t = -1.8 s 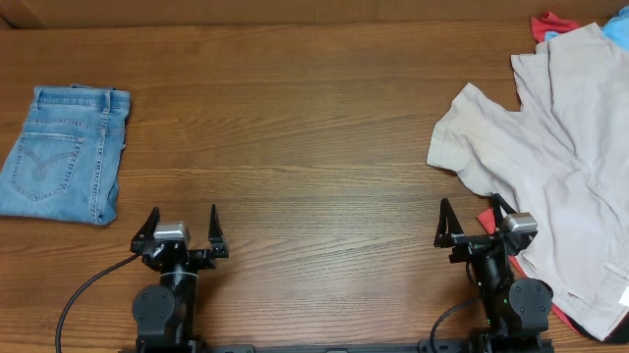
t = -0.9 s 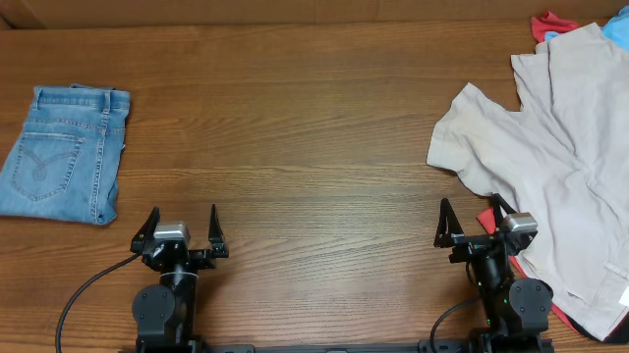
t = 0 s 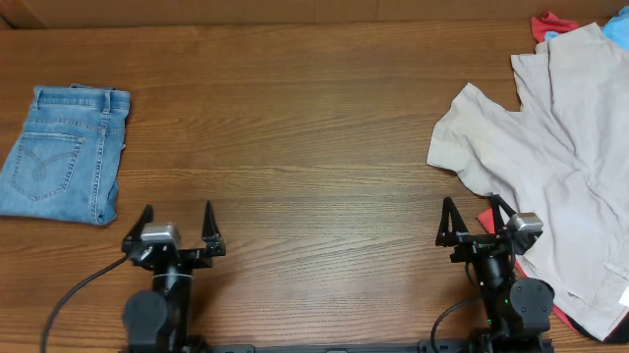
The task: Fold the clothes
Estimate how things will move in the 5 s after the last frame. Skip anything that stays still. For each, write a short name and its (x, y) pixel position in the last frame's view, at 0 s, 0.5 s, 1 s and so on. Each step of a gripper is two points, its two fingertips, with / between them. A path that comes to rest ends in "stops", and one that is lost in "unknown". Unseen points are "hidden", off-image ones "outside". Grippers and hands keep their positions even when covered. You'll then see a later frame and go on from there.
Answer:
beige shorts: (560, 167) (560, 167) (560, 167) (560, 167) (563, 161) (533, 144) (512, 135) stops
light blue garment: (575, 157) (575, 157) (575, 157) (575, 157) (574, 156) (567, 153) stops
black garment: (585, 204) hidden hidden hidden hidden (562, 192) stops
robot's left gripper: (151, 206)/(206, 202) (130, 185)/(191, 179) (150, 182)/(205, 175) (155, 183)/(208, 176) (155, 183)/(208, 176) (154, 181)/(208, 174) (154, 167)/(208, 161) (238, 159)/(286, 165) (330, 176)/(372, 191) (255, 149)/(299, 148) (223, 151)/(267, 144)
robot's right gripper: (446, 199)/(493, 197) (461, 161)/(512, 167) (430, 153)/(476, 162) (433, 173)/(470, 177) (456, 158)/(456, 158) (389, 50)/(389, 50) (376, 71)/(428, 68) (506, 105)/(556, 132) (534, 125)/(580, 157) (440, 193)/(481, 213) (423, 210)/(448, 223)

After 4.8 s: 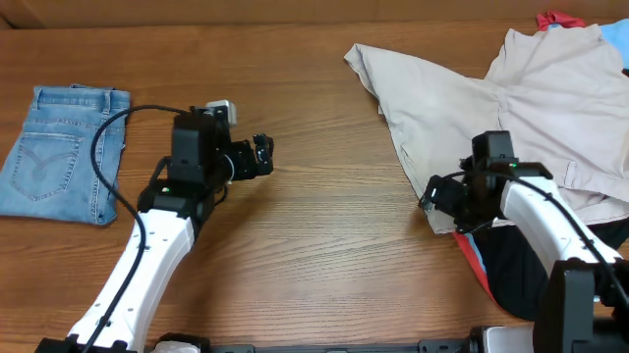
beige shorts: (508, 135) (508, 135) (515, 112) (480, 124) (446, 135) (411, 147) (411, 147) (403, 142) (371, 132) (332, 126) (332, 126)
robot's left gripper: (225, 148)/(269, 141) (223, 153)/(267, 146) (223, 154)/(267, 147) (214, 153)/(259, 145) (221, 161)/(265, 153) (278, 207)/(316, 190) (310, 223)/(330, 207) (318, 216)/(318, 216) (202, 107)/(215, 94) (250, 177)/(290, 154) (324, 233)/(359, 221)
robot's right gripper: (419, 206)/(457, 224) (435, 212)/(436, 212) (454, 128)/(454, 128) (359, 143)/(359, 143) (354, 135)/(380, 132) (410, 118)/(438, 121) (430, 119)/(458, 125) (430, 120)/(458, 126) (430, 120)/(460, 126) (437, 122)/(468, 128) (467, 120)/(498, 130)

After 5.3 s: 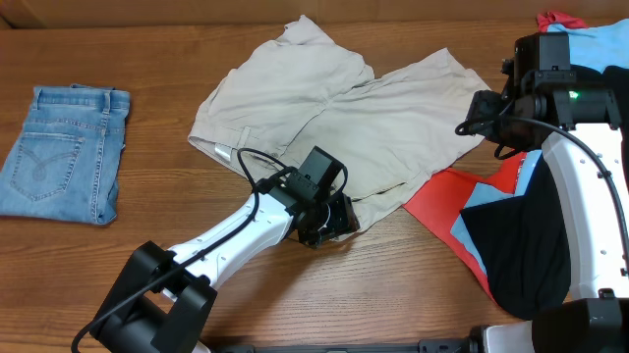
beige shorts: (332, 126) (331, 130) (316, 137) (303, 142) (303, 143) (303, 143) (303, 143) (295, 150) (278, 165) (269, 172) (269, 172)
red garment: (545, 165) (545, 165) (545, 165) (545, 165) (545, 165) (545, 165) (564, 172) (576, 177) stops
light blue garment: (562, 151) (562, 151) (562, 151) (562, 151) (562, 151) (562, 151) (579, 156) (588, 161) stops
black garment: (562, 192) (562, 192) (562, 192) (562, 192) (562, 192) (562, 192) (583, 195) (595, 199) stops
robot's left gripper: (335, 232)/(356, 224) (340, 231)/(340, 231) (235, 206)/(235, 206) (218, 215)/(218, 215) (220, 214)/(220, 214) (219, 216)/(219, 215) (219, 217)/(219, 217) (210, 236)/(210, 236) (172, 254)/(172, 254) (151, 261)/(172, 238) (138, 203)/(154, 185)
robot's right gripper: (467, 122)/(498, 131) (467, 123)/(498, 132) (466, 127)/(500, 137) (485, 157)/(486, 158) (464, 195)/(464, 195) (466, 208)/(467, 208) (509, 214)/(510, 215) (553, 227)/(558, 234) (527, 166)/(536, 176) (436, 137)/(455, 142) (395, 135)/(420, 138)

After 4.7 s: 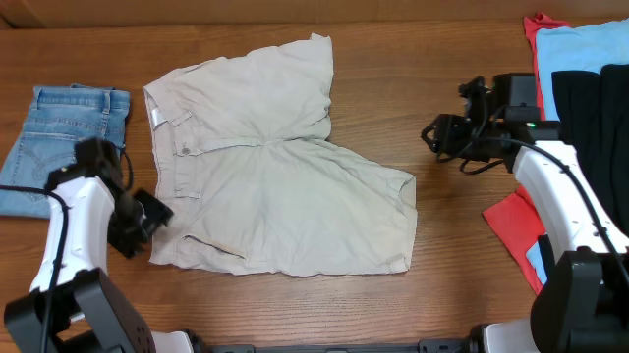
beige shorts: (269, 172) (269, 172) (269, 172) (269, 172) (269, 172) (274, 168) (276, 172) (276, 173) (277, 172) (286, 170) (303, 165)
robot's left gripper: (144, 248)/(165, 224) (157, 192)/(175, 176) (198, 206)/(217, 194) (205, 215)/(225, 203) stops
robot's right gripper: (421, 136)/(441, 140) (375, 133)/(399, 136) (344, 125)/(364, 130) (317, 124)/(339, 126) (318, 120)/(326, 122) (317, 94)/(317, 94) (304, 121)/(322, 118) (356, 99)/(381, 101) (320, 119)/(340, 118) (391, 98)/(396, 98) (414, 83)/(453, 90)

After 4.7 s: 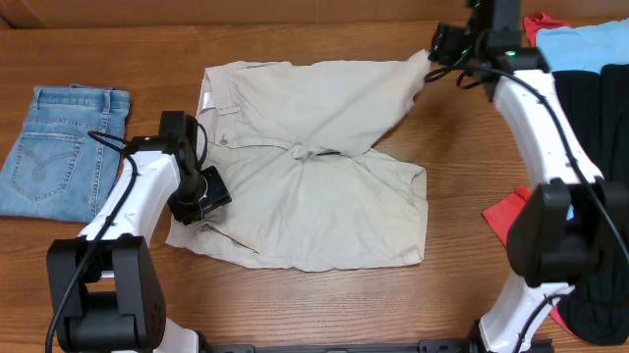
beige shorts: (303, 165) (303, 165) (303, 165) (314, 165) (322, 165) (323, 165) (323, 165) (323, 165) (326, 165) (310, 170) (304, 172)
robot's left gripper: (204, 216)/(224, 204) (204, 216)/(224, 204) (204, 215)/(224, 203) (204, 216)/(224, 204) (204, 217)/(224, 205) (190, 142)/(224, 127) (204, 117)/(237, 104) (236, 132)/(259, 121) (255, 132)/(259, 130) (223, 149)/(224, 149) (218, 151)/(219, 151)
robot's right gripper: (433, 42)/(468, 49) (409, 117)/(445, 123) (372, 124)/(396, 126) (395, 74)/(399, 74) (385, 114)/(420, 113) (422, 126)/(459, 136) (419, 128)/(456, 140) (418, 128)/(455, 140) (418, 127)/(455, 139) (414, 126)/(449, 138) (403, 114)/(434, 124)

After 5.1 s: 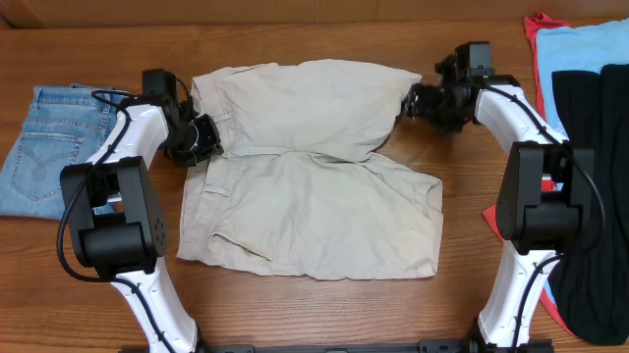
robot's left gripper: (218, 151)/(218, 151) (218, 151)/(218, 151) (217, 152)/(217, 152) (217, 152)/(217, 152) (217, 152)/(217, 152) (217, 152)/(217, 152) (216, 153)/(217, 152) (220, 153)/(220, 153) (218, 154)/(219, 154) (213, 154)/(216, 152) (165, 144)/(191, 132)
robot's right gripper: (402, 107)/(432, 116) (376, 98)/(399, 102) (397, 64)/(403, 65) (413, 46)/(441, 47) (397, 92)/(421, 93) (381, 91)/(401, 92) (401, 107)/(401, 107) (444, 111)/(444, 111) (463, 131)/(474, 134) (436, 119)/(436, 119) (427, 118)/(442, 122)

